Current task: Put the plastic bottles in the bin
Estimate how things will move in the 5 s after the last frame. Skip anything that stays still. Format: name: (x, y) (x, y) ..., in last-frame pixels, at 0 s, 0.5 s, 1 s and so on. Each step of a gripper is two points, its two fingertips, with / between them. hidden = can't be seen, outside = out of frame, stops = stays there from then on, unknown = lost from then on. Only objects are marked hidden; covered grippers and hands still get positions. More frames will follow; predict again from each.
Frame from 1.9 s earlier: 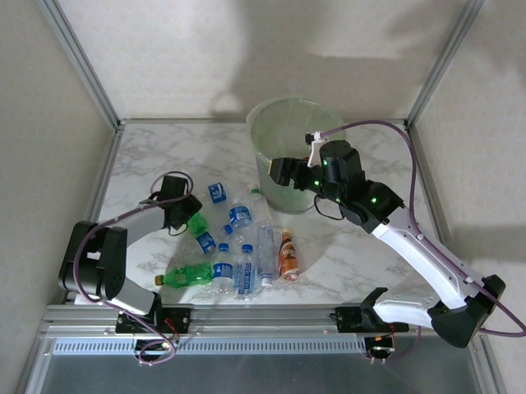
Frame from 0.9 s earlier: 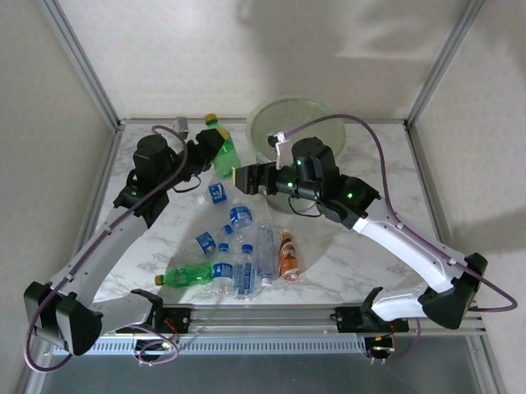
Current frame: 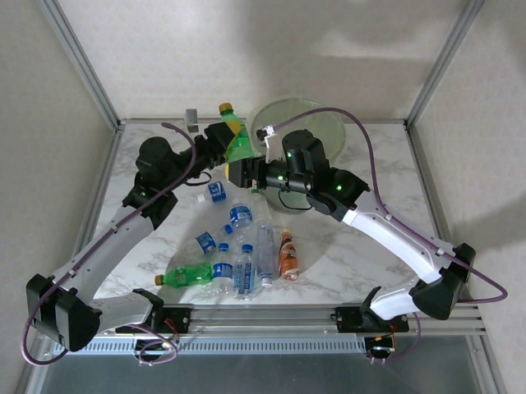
green bottle with yellow cap: (236, 140) (265, 134) (294, 128) (300, 144) (289, 164) stops
brown coffee drink bottle: (288, 256) (288, 256) (288, 256) (288, 256) (288, 256) (288, 256) (288, 256) (288, 256) (289, 252) (280, 228) (278, 160)
robot's left gripper: (238, 137)/(240, 128) (233, 138)/(241, 123) (195, 138)/(214, 124) (188, 165)/(211, 150) (184, 181)/(207, 166) (186, 181)/(207, 165) (186, 180)/(208, 164) (187, 183)/(208, 167) stops
robot's right gripper: (227, 169)/(242, 166) (237, 164)/(253, 162) (292, 139)/(309, 144) (292, 140)/(316, 146) (272, 155)/(298, 155) (270, 235)/(294, 231) (281, 261)/(305, 262) (279, 267)/(301, 268) (283, 266)/(299, 267) (272, 245)/(287, 245) (256, 176)/(273, 175)

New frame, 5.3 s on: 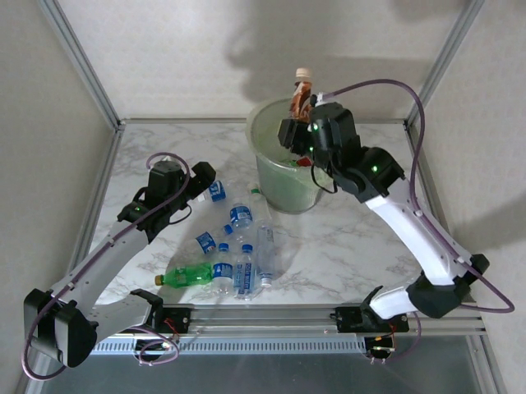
brown coffee drink bottle: (300, 105) (296, 120) (284, 151) (284, 149) (285, 149) (285, 149) (285, 149) (285, 149) hidden (285, 149) hidden
blue-label bottle with white cap: (219, 191) (219, 191) (219, 191) (219, 191) (219, 191) (223, 192) (221, 193) (218, 191) (207, 163) (207, 145) (213, 144)
robot's left gripper: (189, 185)/(208, 169) (189, 185)/(208, 169) (187, 189)/(208, 174) (202, 181)/(225, 174) (206, 180)/(230, 177) (212, 184)/(237, 182) (207, 194)/(232, 193) (211, 193)/(228, 192) (201, 167)/(215, 159) (209, 150)/(211, 138) (222, 137)/(220, 128)
robot's right gripper: (286, 126)/(303, 129) (284, 136)/(303, 140) (279, 136)/(303, 140) (274, 157)/(299, 160) (276, 158)/(302, 161) (276, 158)/(302, 162) (275, 158)/(302, 162) (276, 158)/(302, 162) (258, 166)/(284, 166) (229, 169)/(250, 167) (220, 172)/(236, 172)

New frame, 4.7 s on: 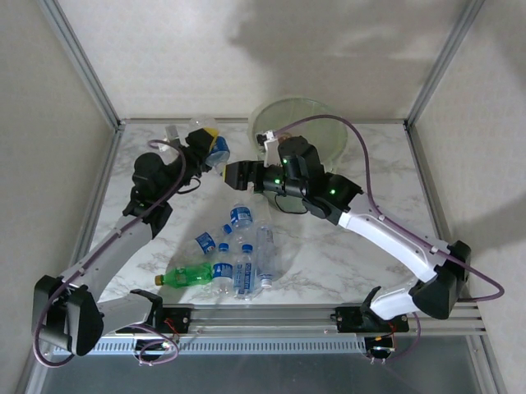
blue-label bottle with white cap: (212, 145) (214, 143) (216, 140) (233, 136) (251, 142) (270, 151) (284, 158) hidden hidden (281, 159) (281, 159)
robot's left gripper: (218, 144)/(217, 132) (223, 137)/(220, 127) (223, 136)/(221, 127) (222, 142)/(223, 126) (201, 140)/(209, 123) (198, 148)/(208, 130) (193, 166)/(208, 149) (168, 204)/(185, 183) (145, 198)/(160, 173) (130, 200)/(141, 174) (133, 198)/(143, 172)
robot's right gripper: (224, 172)/(243, 171) (220, 171)/(231, 171) (221, 169)/(227, 169) (232, 166)/(238, 167) (280, 149)/(287, 150) (289, 148)/(296, 150) (277, 142)/(298, 147) (231, 190)/(252, 181) (199, 267)/(213, 244) (186, 281)/(197, 257) (187, 287)/(196, 263)

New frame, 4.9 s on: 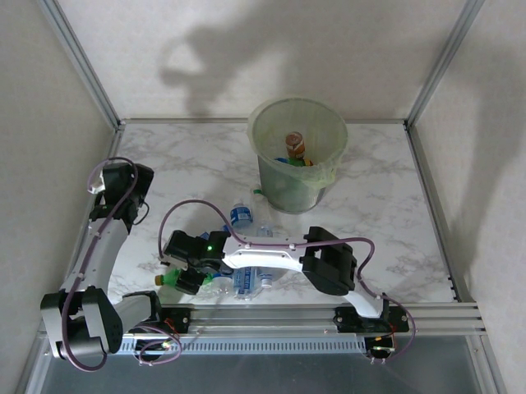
green bottle with yellow cap: (187, 276) (186, 279) (183, 274) (189, 245) (213, 210) (250, 172) (287, 134) (300, 132) (303, 153) (310, 163) (312, 163)
robot's left gripper: (132, 198)/(142, 173) (135, 201)/(145, 175) (136, 202)/(146, 177) (138, 185)/(151, 162) (157, 170)/(171, 150) (182, 174)/(199, 158) (199, 176)/(215, 162) (206, 181)/(224, 168) (207, 183)/(225, 170) (204, 184)/(222, 171) (199, 187)/(217, 173)
robot's right gripper: (185, 285)/(195, 261) (190, 289)/(199, 267) (192, 283)/(198, 267) (186, 264)/(195, 248) (213, 215)/(229, 202) (246, 179)/(266, 173) (282, 132)/(301, 134) (297, 134)/(315, 138) (299, 134)/(322, 139) (263, 169)/(290, 164) (258, 241)/(284, 235)

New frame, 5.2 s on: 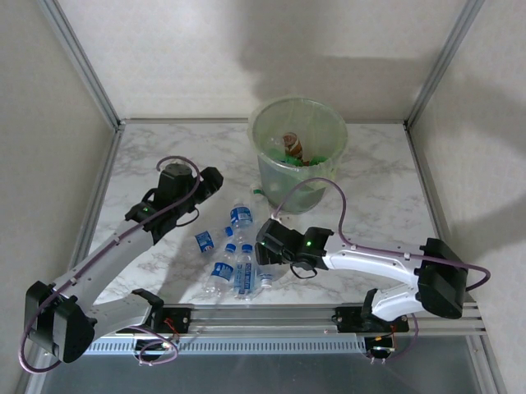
slim clear bottle with pale label: (265, 254) (265, 254) (264, 255) (264, 256) (261, 237) (255, 204) (275, 148) (293, 127) (295, 139) (293, 148) hidden
robot's left gripper: (199, 188)/(217, 175) (198, 194)/(216, 180) (198, 195)/(216, 182) (197, 195)/(215, 181) (198, 195)/(216, 182) (196, 195)/(213, 181) (196, 195)/(213, 181) (194, 194)/(212, 179) (193, 194)/(210, 179) (190, 197)/(207, 182) (188, 218)/(205, 200)
robot's right gripper: (262, 251)/(288, 248) (261, 256)/(284, 255) (258, 259)/(281, 257) (259, 263)/(278, 261) (257, 258)/(270, 257) (239, 220)/(252, 219) (277, 133)/(291, 136) (289, 127)/(302, 130) (289, 136)/(313, 140) (283, 129)/(308, 132) (252, 159)/(278, 156)

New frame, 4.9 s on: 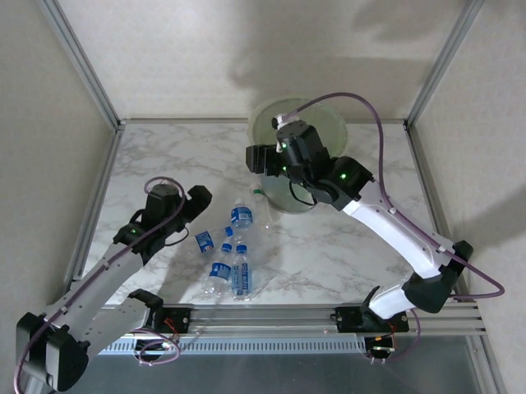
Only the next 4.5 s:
blue-capped bottle with lengthwise label: (242, 273) (242, 273) (242, 273) (242, 273) (242, 273) (246, 273) (249, 273) (253, 273) stops
robot's left gripper: (189, 209)/(206, 193) (186, 236)/(201, 216) (221, 247)/(241, 239) (230, 265)/(257, 266) (233, 268)/(260, 271) (238, 269)/(262, 272) (242, 268)/(261, 271) (247, 262)/(265, 265) (252, 256)/(268, 259) (245, 262)/(271, 271)
robot's right gripper: (252, 152)/(278, 149) (253, 170)/(279, 167) (267, 177)/(294, 177) (304, 169)/(331, 177) (312, 173)/(339, 183) (313, 174)/(339, 183) (313, 174)/(339, 183) (314, 172)/(339, 181) (319, 169)/(344, 179) (325, 166)/(351, 177)

